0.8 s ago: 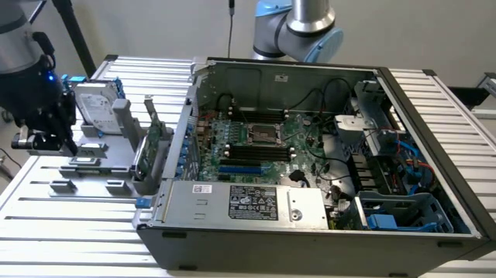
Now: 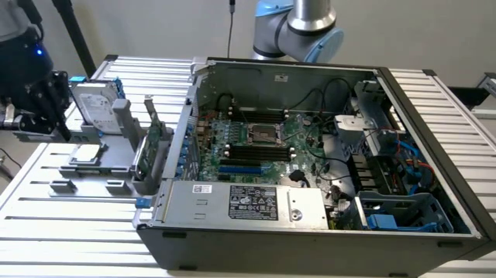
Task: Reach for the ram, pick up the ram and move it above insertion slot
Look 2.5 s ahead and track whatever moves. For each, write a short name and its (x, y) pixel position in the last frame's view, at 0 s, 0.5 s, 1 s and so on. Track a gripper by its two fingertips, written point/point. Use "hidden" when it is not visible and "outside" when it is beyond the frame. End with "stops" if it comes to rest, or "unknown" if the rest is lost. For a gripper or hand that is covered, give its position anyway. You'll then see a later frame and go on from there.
green RAM stick: (57, 137) (52, 126) (48, 116) (43, 105) (42, 99) (44, 96)
gripper: (64, 138)/(63, 140) (60, 128)/(59, 129) (55, 116)/(54, 118) (50, 105)/(49, 107) (52, 99)/(50, 100) (53, 97)/(52, 99)

